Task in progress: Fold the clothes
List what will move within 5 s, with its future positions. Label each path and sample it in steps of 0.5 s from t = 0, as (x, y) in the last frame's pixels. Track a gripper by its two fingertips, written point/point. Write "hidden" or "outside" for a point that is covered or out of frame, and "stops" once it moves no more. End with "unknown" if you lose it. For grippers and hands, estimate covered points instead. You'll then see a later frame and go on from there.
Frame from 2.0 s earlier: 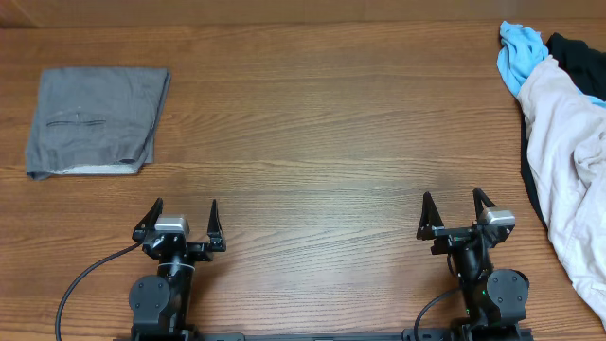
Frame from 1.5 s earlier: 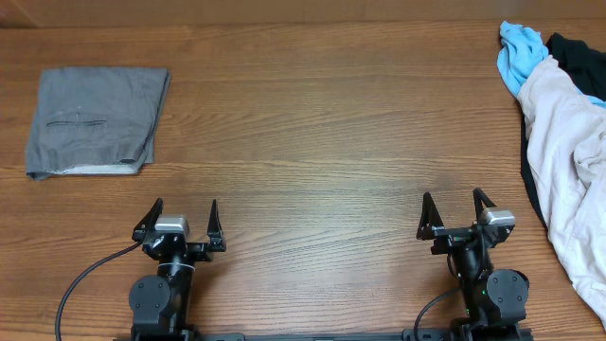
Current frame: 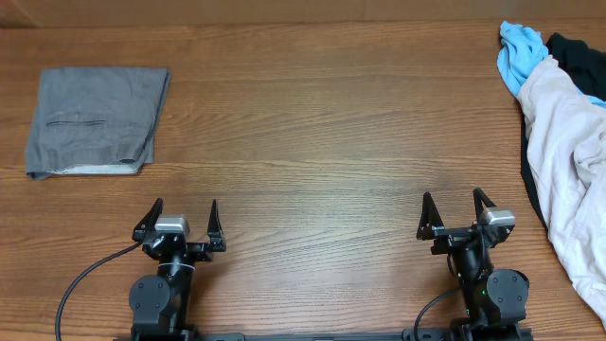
beige shorts: (576, 174) (576, 174) (576, 174) (576, 174) (576, 174) (576, 174) (576, 174) (576, 174) (576, 174) (574, 172) (541, 166)
robot's right gripper: (426, 195)/(474, 190) (426, 194)/(474, 190) (428, 193)/(476, 189) (430, 194)/(478, 192) (476, 162)/(537, 159) (457, 107)/(515, 115) (511, 102)/(565, 122) (573, 119)/outside (584, 136)/(594, 142) (595, 137)/(596, 137) (562, 98)/(562, 98)

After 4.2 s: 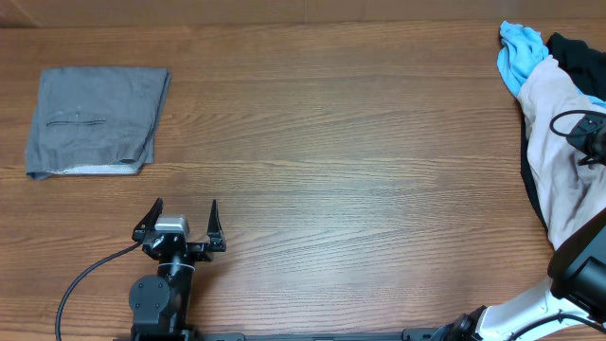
beige shorts: (576, 174) (573, 170) (520, 163) (432, 155) (386, 150) stops
robot's right gripper: (591, 139)/(594, 140) (599, 123)/(599, 123) (494, 87)/(494, 87) (331, 83)/(338, 82) (342, 79)/(386, 80) (383, 69)/(426, 76) (464, 77)/(507, 96) (505, 106)/(545, 134) (485, 146)/(524, 176) (501, 159)/(543, 194) (474, 217)/(497, 242)

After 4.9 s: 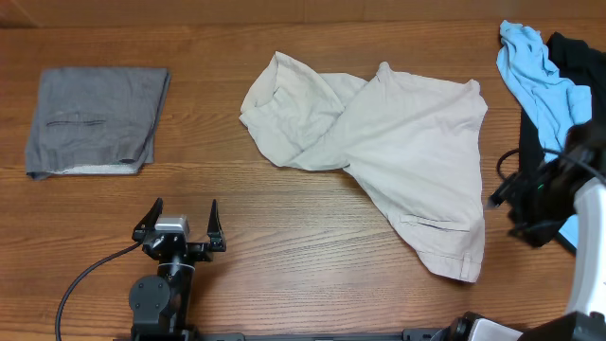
beige shorts: (386, 150) (386, 150) (386, 150) (386, 150) (386, 150) (384, 147) (378, 139) (371, 131) (360, 127) (348, 122) (348, 122)
robot's left gripper: (162, 200)/(213, 201) (162, 200)/(213, 201) (162, 200)/(213, 201) (162, 200)/(213, 201) (162, 200)/(213, 201) (162, 200)/(213, 201) (162, 200)/(213, 201) (162, 200)/(213, 201) (162, 200)/(213, 201) (185, 196)/(233, 207) (193, 189)/(240, 199)
robot's right gripper: (482, 209)/(506, 234) (474, 224)/(495, 250) (471, 228)/(488, 251) (472, 228)/(485, 245) (470, 233)/(482, 248) (478, 232)/(478, 232) (475, 134)/(475, 134) (463, 134)/(464, 134) (372, 143)/(372, 143) (337, 148)/(337, 148) (324, 145)/(341, 144)

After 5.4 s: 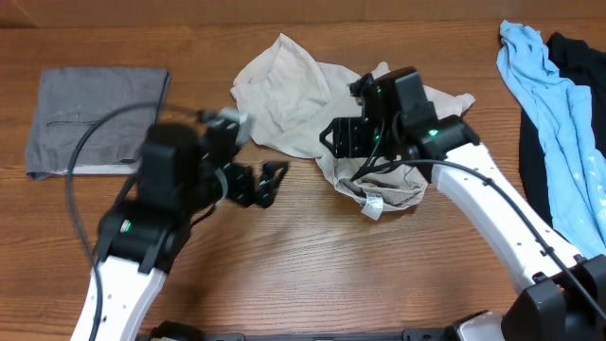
beige shorts: (348, 122) (349, 122) (349, 122) (349, 122) (349, 122) (349, 122) (349, 121) (347, 114) (345, 108) stops
robot's left gripper: (245, 144)/(290, 161) (299, 157)/(337, 179) (317, 169)/(359, 173) (318, 171)/(354, 170) (329, 172)/(361, 173) (333, 174)/(354, 174) (343, 174)/(344, 174) (345, 147)/(346, 147) (323, 100)/(324, 100) (324, 95)/(325, 95) (319, 91)/(321, 91)
robot's right gripper: (323, 136)/(349, 135) (429, 108)/(458, 121) (475, 111)/(505, 128) (474, 111)/(506, 129) (473, 110)/(507, 130) (472, 112)/(507, 132) (462, 129)/(495, 148) (454, 144)/(468, 153) (449, 141)/(464, 149) (421, 137)/(443, 140) (423, 141)/(445, 143)

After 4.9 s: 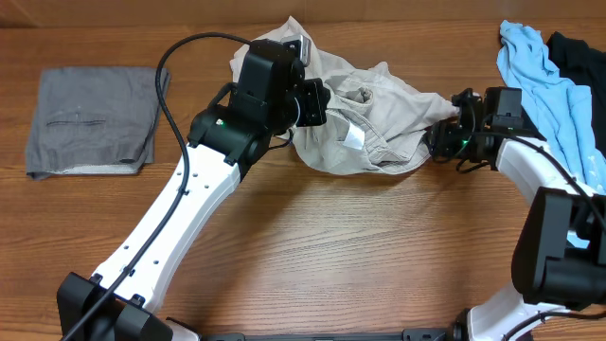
beige shorts: (342, 106) (339, 103) (339, 103) (339, 103) (343, 100) (357, 89) (386, 65) (394, 72) (394, 101) (395, 127) (371, 156)
robot's left gripper: (322, 92)/(323, 92) (315, 87)/(316, 87) (315, 87)/(316, 87) (314, 88)/(315, 88) (314, 89)/(315, 89) (289, 49)/(290, 49) outside (242, 1)/(243, 0) (222, 30)/(224, 29) (215, 64)/(217, 64) (154, 85)/(156, 85)
robot's right gripper: (424, 139)/(446, 141) (420, 140)/(438, 142) (418, 139)/(434, 141) (421, 134)/(431, 134) (423, 136)/(423, 136) (457, 106)/(457, 106) (536, 28)/(536, 28) (585, 22)/(585, 22) (596, 47)/(596, 47) (604, 85)/(604, 85) outside

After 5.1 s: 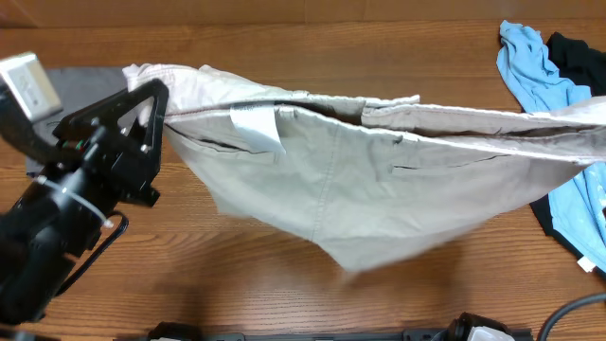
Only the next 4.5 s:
beige shorts: (365, 162) (367, 170) (375, 97) (376, 38) (357, 63) (347, 114) (344, 135) (346, 144) stops
robot's left gripper: (157, 81)/(159, 81) (172, 98)/(173, 98) outside outside (224, 77)/(225, 76) (220, 147)/(239, 138) (202, 156)/(246, 138) (236, 144)/(246, 142) (254, 171)/(256, 170) (224, 201)/(242, 199)
robot's right gripper: outside outside (597, 23)/(597, 23) outside (465, 79)/(465, 79) (451, 151)/(459, 155) (455, 146)/(481, 160) (456, 167)/(456, 167) (460, 157)/(465, 160) (493, 143)/(530, 174)

